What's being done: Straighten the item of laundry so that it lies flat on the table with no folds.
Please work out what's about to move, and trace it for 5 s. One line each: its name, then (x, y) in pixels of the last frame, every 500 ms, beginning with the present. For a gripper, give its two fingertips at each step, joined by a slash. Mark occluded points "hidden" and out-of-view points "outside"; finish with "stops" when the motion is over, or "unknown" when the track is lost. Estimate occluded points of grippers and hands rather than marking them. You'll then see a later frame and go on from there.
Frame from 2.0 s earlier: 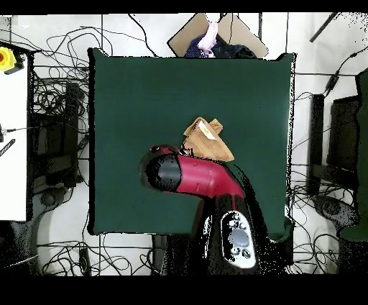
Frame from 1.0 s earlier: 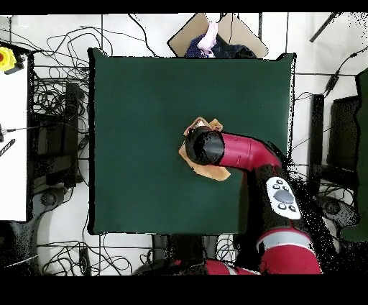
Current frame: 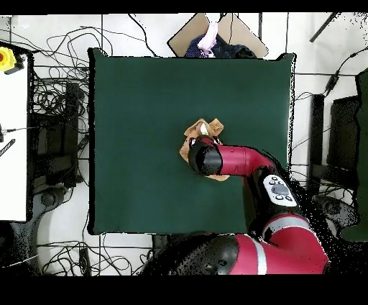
robot gripper: (202, 147)/(206, 147) (201, 148)/(205, 149) (188, 155)/(197, 155) (164, 167)/(181, 166) (145, 185)/(163, 182) (169, 180)/(186, 180) (196, 166)/(212, 168) (207, 161)/(222, 163) (214, 162)/(221, 164) (214, 163)/(219, 164) (209, 165)/(213, 165)

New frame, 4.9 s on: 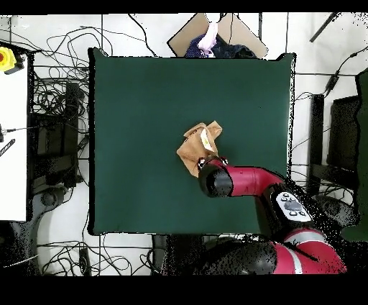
tan towel: (203, 152) (199, 154) (191, 156) (179, 162) (152, 177) (138, 186) stops
robot gripper: (210, 164)/(215, 165) (202, 168)/(206, 169) (181, 173)/(185, 172) (153, 182)/(157, 181) (123, 204)/(127, 202) (111, 213)/(115, 211) (112, 211)/(122, 203) (112, 209)/(126, 199) (110, 202)/(127, 199) (109, 197)/(127, 195) (114, 192)/(131, 189)

